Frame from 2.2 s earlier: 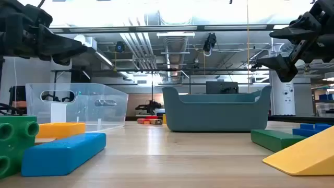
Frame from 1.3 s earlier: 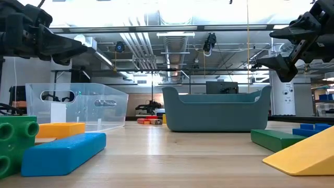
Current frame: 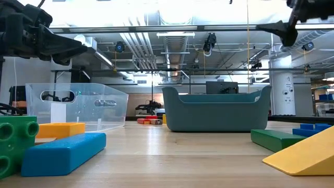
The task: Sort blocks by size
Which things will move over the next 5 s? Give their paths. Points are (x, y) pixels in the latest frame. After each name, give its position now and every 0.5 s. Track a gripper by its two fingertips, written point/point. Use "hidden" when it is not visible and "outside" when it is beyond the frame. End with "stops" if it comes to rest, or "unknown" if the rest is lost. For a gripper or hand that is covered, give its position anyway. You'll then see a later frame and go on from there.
left gripper: (87, 49)/(82, 43) (81, 27)/(71, 24) (76, 4)/(60, 4) outside outside outside outside outside outside outside outside
right gripper: (267, 0)/(256, 27) (242, 26)/(244, 42) (216, 52)/(232, 57) (206, 71)/(224, 72) (205, 85)/(222, 85) (205, 98)/(223, 99) (208, 107)/(227, 107) (211, 113)/(229, 113) (212, 116)/(230, 116) (214, 119)/(229, 118) (216, 117)/(228, 116)

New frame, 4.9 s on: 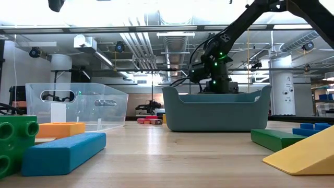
yellow cube block: hidden hidden (220, 68) (219, 35) hidden hidden hidden hidden hidden hidden hidden
right gripper: (216, 121)/(228, 121) (217, 105)/(229, 104) (213, 71)/(226, 70) (204, 40)/(219, 46) (202, 43)/(215, 54) (222, 31)/(232, 40) (230, 25)/(237, 34) (221, 22)/(230, 33) (214, 35)/(225, 44) (211, 44)/(222, 52) (210, 45)/(221, 52)

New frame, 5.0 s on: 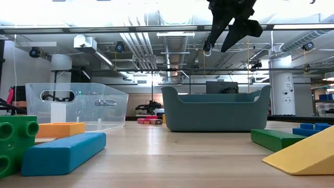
right gripper: (210, 45)/(221, 52) (209, 45)/(221, 52) (208, 44)/(220, 52) (207, 44)/(219, 51) (208, 44)/(220, 51) (208, 44)/(220, 51) (207, 44)/(220, 52) (207, 44)/(220, 52) (206, 0)/(216, 6) outside outside

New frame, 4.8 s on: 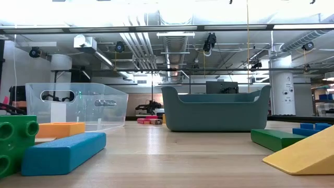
right gripper: outside outside outside outside outside outside (201, 62)/(203, 67) (187, 45)/(192, 53) (181, 40)/(185, 50) stops

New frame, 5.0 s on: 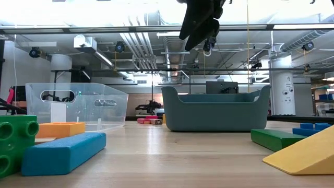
right gripper: (181, 40)/(186, 51) (181, 40)/(186, 51) (181, 33)/(186, 45) (181, 27)/(186, 39) (181, 21)/(185, 34) outside outside outside outside outside outside

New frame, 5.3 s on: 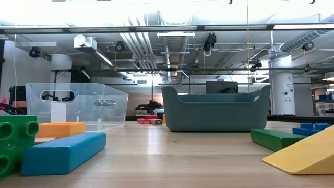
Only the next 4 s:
left gripper: outside outside outside outside outside (0, 120)/(0, 120) (3, 130)/(4, 132) (16, 86)/(25, 89) (29, 42)/(45, 46)
right gripper: outside outside outside (196, 29)/(201, 36) (195, 31)/(199, 38) (195, 31)/(198, 38) (194, 32)/(197, 39) (192, 32)/(196, 39) (189, 32)/(194, 39)

